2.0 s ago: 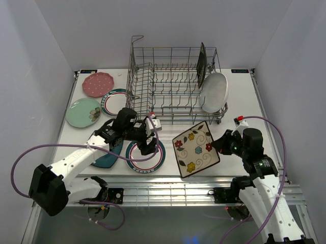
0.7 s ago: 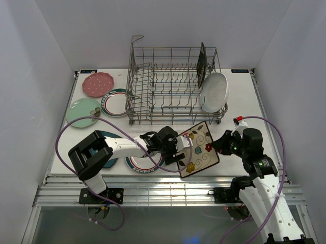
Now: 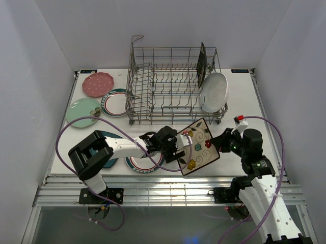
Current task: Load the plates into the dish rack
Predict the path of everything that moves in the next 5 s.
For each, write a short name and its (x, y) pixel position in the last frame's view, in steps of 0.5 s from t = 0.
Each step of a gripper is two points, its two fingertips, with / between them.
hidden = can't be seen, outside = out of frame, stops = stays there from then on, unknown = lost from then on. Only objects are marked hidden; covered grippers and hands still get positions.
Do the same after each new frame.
square cream floral plate: (197, 147) (198, 145) (198, 145) (198, 145) (198, 145) (198, 146) (200, 152) (205, 152) (206, 141) (207, 127) (205, 108)
robot's left gripper: (172, 143)/(177, 157) (173, 142)/(178, 157) (173, 142)/(178, 156) (173, 142)/(178, 156) (173, 142)/(178, 156) (173, 142)/(178, 156) (171, 142)/(176, 157) (172, 136)/(179, 151) (164, 123)/(173, 138) (156, 116)/(166, 131) (153, 115)/(164, 130)
robot's right gripper: (210, 140)/(210, 140) (210, 139)/(211, 139) (209, 138)/(210, 138) (208, 139)/(210, 138) (208, 139)/(209, 139) (209, 140)/(209, 140) (210, 146)/(210, 146) (214, 145)/(215, 144) (220, 135)/(220, 135) (221, 118)/(222, 118) (221, 98)/(221, 98)

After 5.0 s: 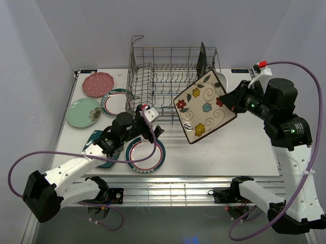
square cream floral plate: (205, 107) (200, 82) (201, 67) (196, 63) (192, 58) (192, 56) (197, 57) (200, 58) (200, 59) (198, 60) (196, 62)
robot's right gripper: (221, 97)/(221, 97) (215, 72)/(215, 72) (214, 57)/(214, 57) (206, 53)/(206, 53) (198, 47)/(198, 47) (197, 47)/(198, 47) (205, 45)/(205, 45) (205, 46)/(205, 46) (204, 46)/(205, 46) (201, 50)/(201, 50) (200, 52)/(200, 52)

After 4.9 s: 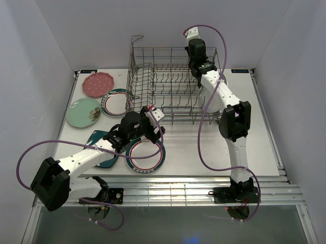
robot's left gripper: (154, 118)/(165, 131) (154, 118)/(165, 132) (154, 119)/(165, 133) (154, 120)/(165, 133) (154, 120)/(165, 133) (153, 118)/(164, 131) (151, 117)/(162, 130) (148, 115)/(160, 129) (145, 113)/(158, 125) (136, 108)/(151, 119) (131, 105)/(148, 114)
robot's right gripper: (200, 52)/(200, 51) (201, 53)/(201, 53) (202, 54)/(203, 54) (201, 46)/(207, 45) (203, 37)/(213, 36) (193, 55)/(208, 54) (191, 88)/(209, 86) (186, 114)/(202, 110) (172, 136)/(186, 130) (167, 143)/(178, 141) (162, 147)/(172, 148)

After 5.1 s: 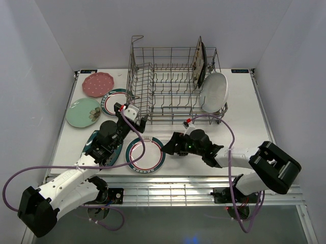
round white plate with green and red rim: (146, 155) (145, 155) (144, 155) (143, 155) (143, 156) (147, 151) (157, 144) (162, 129) (165, 104) (172, 81) (181, 62)
robot's left gripper: (131, 104)/(147, 114) (131, 104)/(147, 114) (131, 105)/(147, 114) (131, 105)/(147, 114) (130, 104)/(147, 114) (130, 104)/(146, 114) (122, 103)/(140, 111) stops
robot's right gripper: (161, 149)/(170, 149) (157, 152)/(165, 152) (155, 153)/(161, 154) (157, 153)/(158, 153) (159, 153)/(159, 153) (164, 148)/(164, 148) (174, 143)/(174, 143) (179, 130)/(180, 130) (183, 106)/(184, 105) (186, 83)/(186, 83) (195, 67)/(195, 67)

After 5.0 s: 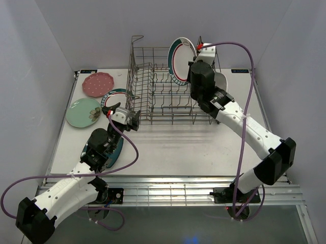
round white plate with green and red rim: (182, 61) (186, 53) (189, 52) (191, 55) (191, 56) (189, 60) (189, 62) (188, 63) stops
robot's right gripper: (195, 66)/(196, 66) (195, 55)/(195, 55) (197, 52)/(197, 52) (198, 54)/(198, 54) (198, 55)/(199, 55) (196, 60)/(196, 60) (194, 63)/(195, 63) (192, 66)/(192, 66) (191, 68)/(191, 68) (190, 73)/(194, 73) (191, 68)/(198, 69)

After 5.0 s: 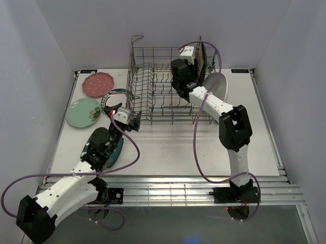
square teal plate: (102, 149) (102, 149) (102, 149) (102, 149) (102, 149) (102, 149) (102, 149) (102, 149) (102, 149) (103, 149) (109, 151)
robot's left gripper: (122, 103)/(140, 111) (122, 103)/(140, 111) (122, 103)/(140, 111) (117, 103)/(136, 111) (105, 105)/(122, 112) (84, 114)/(100, 117) (74, 127)/(88, 129) (80, 136)/(92, 138) (82, 139)/(92, 140) (90, 140)/(96, 141) (98, 143)/(98, 143)
robot's right gripper: (191, 68)/(198, 69) (188, 80)/(199, 81) (177, 100)/(195, 99) (180, 115)/(197, 113) (180, 122)/(196, 119) (180, 125)/(195, 122) (180, 127)/(195, 124) (175, 132)/(190, 127) (175, 130)/(189, 124) stops

